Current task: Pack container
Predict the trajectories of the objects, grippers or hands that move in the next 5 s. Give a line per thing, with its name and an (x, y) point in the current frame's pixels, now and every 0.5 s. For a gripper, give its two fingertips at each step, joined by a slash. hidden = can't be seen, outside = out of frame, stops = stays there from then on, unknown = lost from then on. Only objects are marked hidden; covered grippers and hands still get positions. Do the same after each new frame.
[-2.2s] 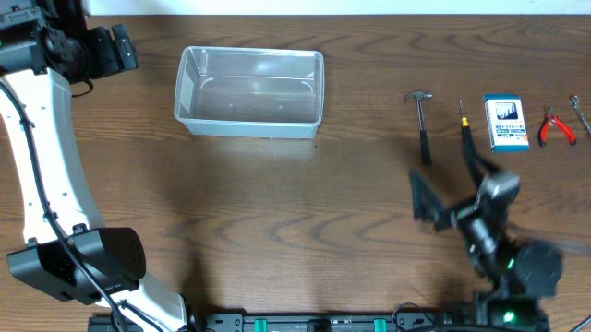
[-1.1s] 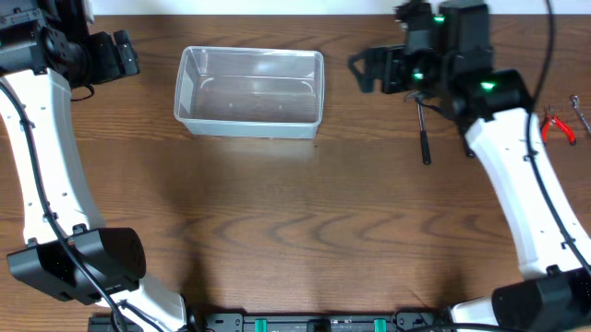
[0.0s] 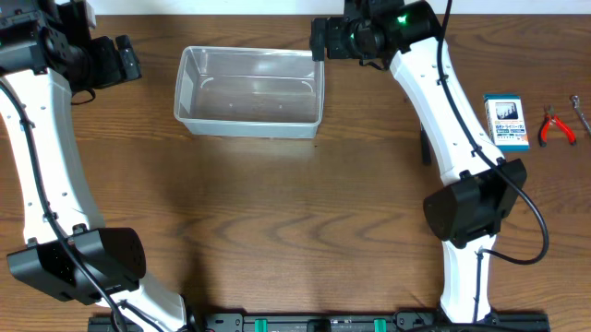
clear plastic container: (249, 91) (249, 91) (249, 91) (249, 91) (250, 91) (250, 91) (253, 92) (258, 93) (264, 94) (272, 96) (282, 99)
robot's right gripper: (312, 44)/(356, 44) (309, 59)/(352, 58) (312, 63)/(355, 65) (308, 83)/(349, 86) (308, 104)/(338, 105) (317, 104)/(330, 105) (320, 103)/(324, 103) (322, 103)/(322, 103) (332, 100)/(332, 100) (345, 103)/(345, 103) (354, 109)/(354, 109)

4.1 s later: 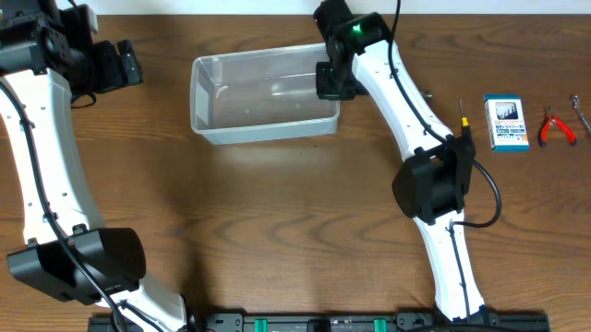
clear plastic container: (265, 94) (275, 97) (285, 99) (293, 102) (293, 106) (293, 110) (294, 112) (298, 110) (300, 109) stops
robot's right gripper: (335, 96)/(336, 96) (345, 105)/(346, 104) (358, 108)/(358, 108) (365, 105)/(366, 105) (364, 112)/(364, 111) (364, 119)/(365, 119) (369, 119)/(370, 119) (371, 119)/(371, 119) (371, 122)/(378, 122) (368, 121)/(382, 121) (378, 118)/(379, 118)

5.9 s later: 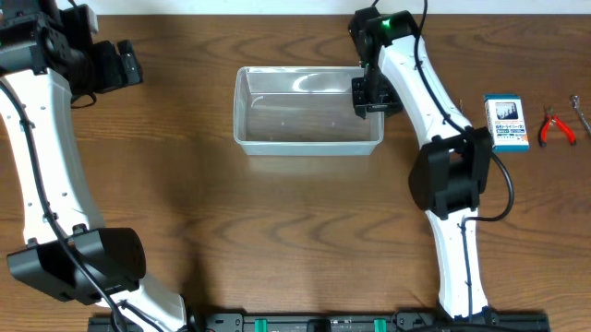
robot's right gripper: (365, 115)/(386, 113) (353, 74)/(400, 74) (430, 33)/(491, 40) (483, 80)/(538, 95) (473, 83)/(526, 94) (453, 97)/(501, 100) (433, 111)/(476, 115) (408, 106)/(452, 100) (411, 108)/(455, 103) (406, 106)/(448, 101) (403, 111)/(444, 106)

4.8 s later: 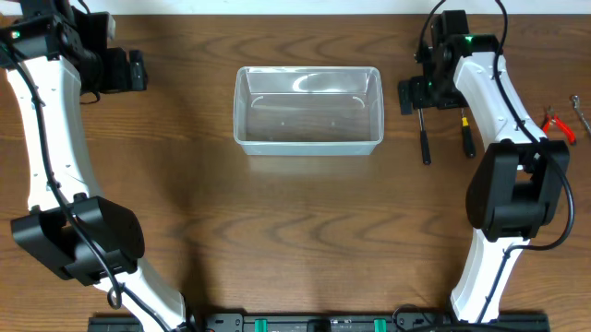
robot's right gripper: (404, 109)/(446, 104) (401, 114)/(442, 110) (401, 118)/(442, 115) (400, 124)/(441, 123) (398, 131)/(439, 130) (404, 130)/(444, 130) (404, 126)/(444, 124) (402, 122)/(441, 121) (402, 117)/(441, 115) stops

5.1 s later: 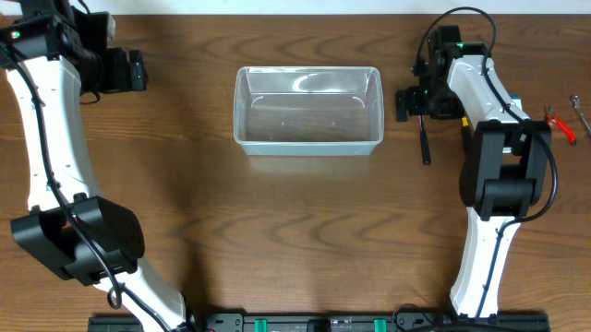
small hammer with black handle: (422, 126) (422, 126) (422, 126) (422, 126) (421, 126) (421, 126) (423, 114) (431, 84) (397, 66) (312, 89) (316, 99)
robot's right gripper: (399, 119)/(438, 118) (400, 122)/(439, 121) (401, 125)/(440, 123) (402, 121)/(438, 119) (408, 116)/(431, 115) (414, 114)/(423, 114) (418, 112)/(419, 112) (428, 71)/(428, 71) (370, 35)/(370, 35) (294, 78)/(294, 78) (297, 103)/(297, 103)

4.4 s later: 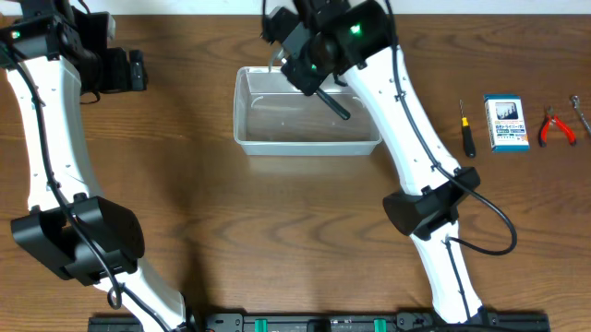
small hammer with black handle: (311, 87) (316, 97) (320, 107) (323, 117) (322, 128) (321, 132) stops
robot's right gripper: (296, 73)/(296, 73) (297, 101)/(297, 101) (300, 104)/(300, 104) (310, 111)/(310, 111) (309, 122)/(309, 122) (305, 126)/(311, 117) (293, 93)/(323, 67) (379, 47)/(429, 37) (440, 98)/(494, 97) (473, 124)/(524, 125) (461, 119)/(506, 116)

